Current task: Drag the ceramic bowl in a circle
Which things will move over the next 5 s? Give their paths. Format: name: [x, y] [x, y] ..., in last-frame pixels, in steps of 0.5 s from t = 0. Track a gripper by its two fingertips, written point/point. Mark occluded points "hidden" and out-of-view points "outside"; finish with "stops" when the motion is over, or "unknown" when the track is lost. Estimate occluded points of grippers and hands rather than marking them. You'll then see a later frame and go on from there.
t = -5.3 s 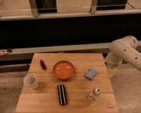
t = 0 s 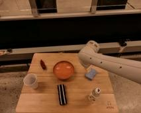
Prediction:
orange ceramic bowl: [64, 70] [63, 70] [63, 70] [62, 70] [62, 70] [61, 69] [61, 69] [60, 69] [60, 69] stops
robot's right gripper: [88, 77]/[78, 65] [86, 77]/[75, 66] [85, 77]/[74, 67] [84, 77]/[73, 67] [81, 77]/[70, 68] [80, 78]/[68, 70] [80, 78]/[69, 71] [78, 79]/[67, 72] [76, 77]/[66, 72] [75, 78]/[64, 72] [71, 77]/[62, 73]

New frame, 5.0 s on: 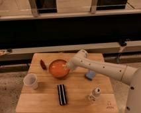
robot's right gripper: [71, 77]/[62, 73] [72, 78]/[62, 73] [72, 78]/[61, 72] [69, 78]/[61, 74] [68, 76]/[63, 74] [68, 76]/[67, 76] [68, 79]/[67, 79] [68, 80]/[66, 79] [68, 80]/[66, 79] [72, 82]/[63, 78] [77, 81]/[64, 75]

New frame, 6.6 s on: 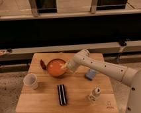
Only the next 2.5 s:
orange ceramic bowl: [57, 68] [57, 68] [57, 68] [57, 68] [55, 67] [54, 67]
robot's right gripper: [73, 79]/[60, 74] [70, 79]/[57, 74] [69, 79]/[56, 74] [67, 79]/[55, 74] [64, 78]/[57, 75] [61, 77]/[61, 76]

